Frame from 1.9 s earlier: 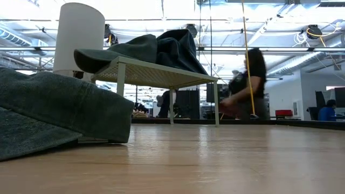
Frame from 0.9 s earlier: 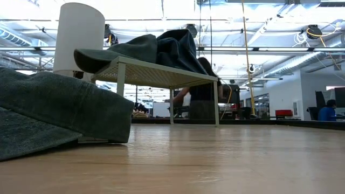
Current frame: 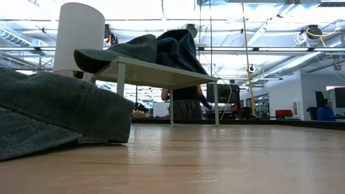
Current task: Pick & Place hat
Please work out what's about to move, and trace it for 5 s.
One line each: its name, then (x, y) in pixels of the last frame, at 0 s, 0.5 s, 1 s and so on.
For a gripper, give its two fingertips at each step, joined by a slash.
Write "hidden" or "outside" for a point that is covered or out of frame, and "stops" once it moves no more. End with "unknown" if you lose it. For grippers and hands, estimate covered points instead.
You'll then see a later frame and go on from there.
dark green baseball cap: (57, 110) (70, 120) (73, 121) (76, 121) (80, 117) (115, 51) (154, 11) (156, 3) (156, 3) (178, 1) hidden
robot's left gripper: outside outside outside (3, 101)/outside (6, 103)/(4, 106) (45, 8)/(44, 9) outside outside outside outside outside

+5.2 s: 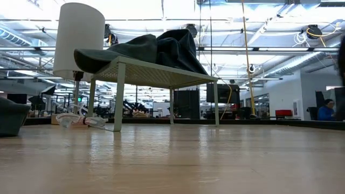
dark green baseball cap: hidden (214, 6) (189, 8) (161, 12) (123, 11) (121, 18) (126, 24) (114, 36) (114, 39) (143, 28) (131, 25)
dark green baseball cap: (120, 53) (120, 53) (120, 53) (120, 53) (120, 53) (119, 53) (114, 57) (91, 79) (86, 85) (81, 96) (73, 102)
robot's right gripper: outside outside outside outside outside outside outside (130, 11)/(130, 12) (133, 16)/(133, 17) (142, 0)/(142, 1) outside

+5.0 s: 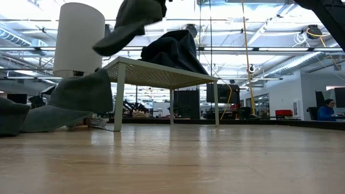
dark green baseball cap: (131, 25) (130, 37) (130, 47) (138, 46) stops
robot's left gripper: outside outside outside outside outside outside outside (38, 57)/(41, 56) (48, 79)/(53, 83) (54, 89)/(54, 98) (70, 80)/(67, 91)
robot's right gripper: outside (144, 31)/(144, 31) (147, 33)/(147, 33) (151, 29)/(151, 29) (159, 34)/(160, 30) (153, 24)/(155, 23) outside/(157, 4) outside outside outside outside

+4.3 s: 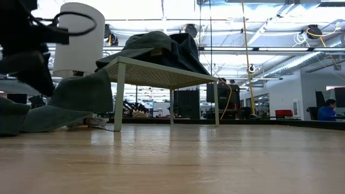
dark green baseball cap: (73, 102) (73, 107) (74, 111) (74, 114) (74, 114) (74, 114) (67, 105) (63, 76) (76, 26) (107, 11) (131, 20)
robot's left gripper: (51, 88)/(49, 96) (65, 83)/(65, 92) (77, 81)/(72, 92) (86, 87)/(81, 94) (82, 96)/(78, 99) (85, 95)/(78, 102) (76, 109)/(75, 109) (71, 69)/(71, 69) outside outside (140, 4)/(140, 4)

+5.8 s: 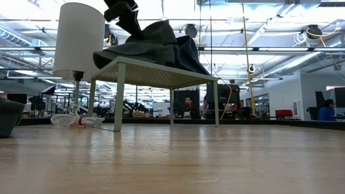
dark green baseball cap: (9, 117) (9, 117) (9, 117) (9, 117) (9, 117) (9, 117) (9, 117) (9, 117) (10, 117) (11, 115) (18, 89)
robot's left gripper: (144, 39)/(144, 39) (145, 27)/(145, 29) (132, 16)/(135, 13) outside outside outside outside outside outside outside outside

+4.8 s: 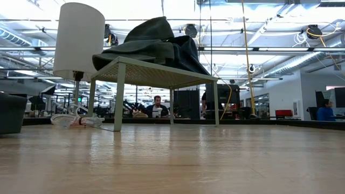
dark green baseball cap: (142, 38) (142, 38) (142, 38) (142, 38) (142, 38) (142, 38) (142, 41) (143, 47) stops
dark green baseball cap: (12, 113) (27, 54) (42, 20) (70, 12) (112, 10) (130, 16) (140, 29) (145, 37) (149, 43) (149, 43) (148, 39)
robot's left gripper: outside outside outside outside outside (120, 8)/(120, 8) (130, 25)/(130, 25) (133, 38)/(133, 38) (137, 47)/(136, 47) (139, 45)/(132, 46) (145, 25)/(137, 27)

